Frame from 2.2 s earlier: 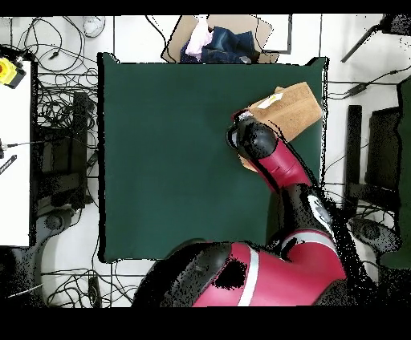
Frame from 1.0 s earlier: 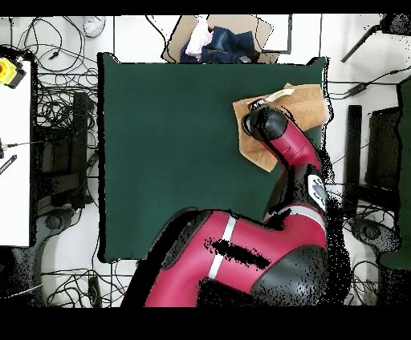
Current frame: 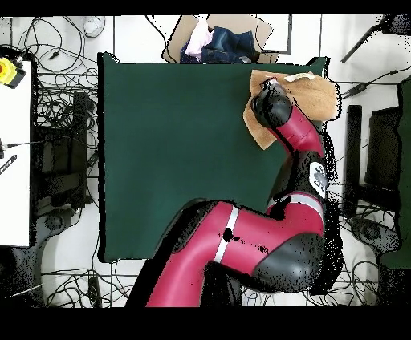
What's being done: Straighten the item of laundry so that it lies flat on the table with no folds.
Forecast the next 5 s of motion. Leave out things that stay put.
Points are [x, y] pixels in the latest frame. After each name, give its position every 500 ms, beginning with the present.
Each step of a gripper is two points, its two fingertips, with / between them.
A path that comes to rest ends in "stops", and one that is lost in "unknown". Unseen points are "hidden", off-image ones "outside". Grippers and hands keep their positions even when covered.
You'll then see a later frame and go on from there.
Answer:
gripper: [276, 87]/[276, 87] [272, 76]/[277, 85] [273, 75]/[278, 85] [273, 75]/[278, 85] [277, 82]/[277, 82] [277, 82]/[277, 82] [277, 82]/[277, 82] [278, 83]/[278, 83] [276, 85]/[276, 85] [273, 87]/[273, 87] [264, 92]/[264, 92]

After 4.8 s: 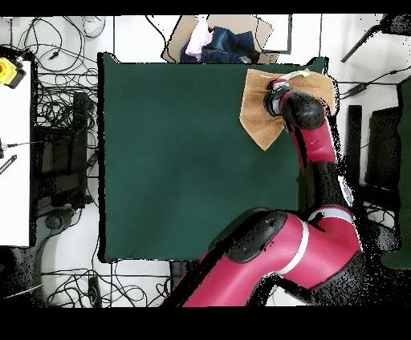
tan towel: [284, 102] [276, 105] [268, 109] [262, 110] [255, 111] [247, 113] [238, 117] [234, 119] [222, 124] [202, 137] [194, 140]
gripper: [269, 89]/[269, 89] [257, 96]/[257, 96] [249, 102]/[249, 102] [243, 104]/[243, 104] [236, 108]/[236, 108] [226, 111]/[226, 111] [217, 120]/[217, 120] [214, 124]/[214, 124] [205, 127]/[205, 127] [184, 142]/[184, 142] [172, 141]/[172, 153]

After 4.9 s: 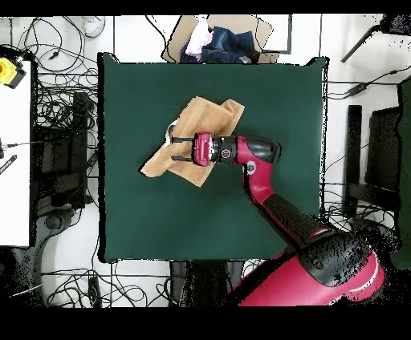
tan towel: [194, 139] [194, 140] [194, 140] [195, 140] [200, 137] [223, 122] [237, 115] [239, 115] [244, 113] [255, 111] [270, 115]
gripper: [174, 141]/[174, 153] [173, 139]/[173, 151] [178, 135]/[178, 146] [178, 138]/[182, 148] [184, 134]/[189, 143] [212, 117]/[216, 127] [227, 111]/[230, 121] [232, 114]/[232, 115] [232, 114]/[233, 114] [244, 108]/[244, 109] [258, 116]/[258, 116]

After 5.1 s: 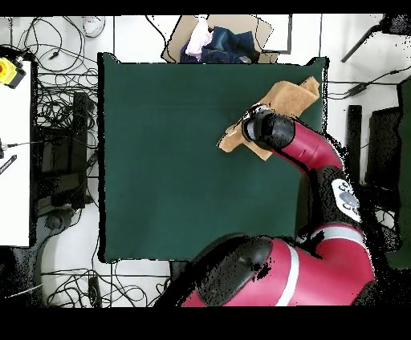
tan towel: [270, 117] [279, 121] [279, 120] [280, 120] [281, 119] [284, 117] stops
gripper: [260, 118]/[260, 119] [269, 127]/[269, 128] [270, 127]/[270, 127] [269, 119]/[272, 129] [269, 118]/[272, 129] [271, 114]/[273, 125] [273, 114]/[274, 124] [273, 113]/[273, 124] [274, 112]/[274, 123] [272, 112]/[273, 123] [270, 113]/[272, 123]

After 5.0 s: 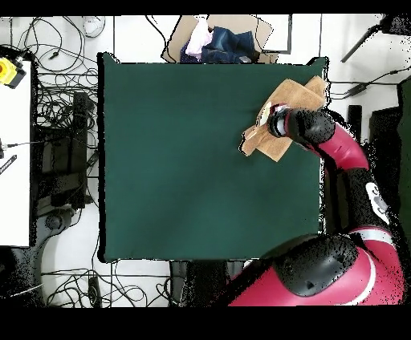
tan towel: [284, 116] [284, 116] [283, 117] [282, 119] [282, 119] [282, 119] [280, 121] [258, 126] [237, 124] [240, 126] [234, 133]
gripper: [270, 113]/[272, 123] [270, 113]/[272, 123] [269, 113]/[272, 124] [267, 117]/[270, 127] [271, 125]/[271, 125] [271, 125]/[271, 125] [269, 126]/[269, 126] [249, 129]/[249, 129] [233, 124]/[233, 124] [236, 127]/[236, 127] [231, 138]/[231, 139]

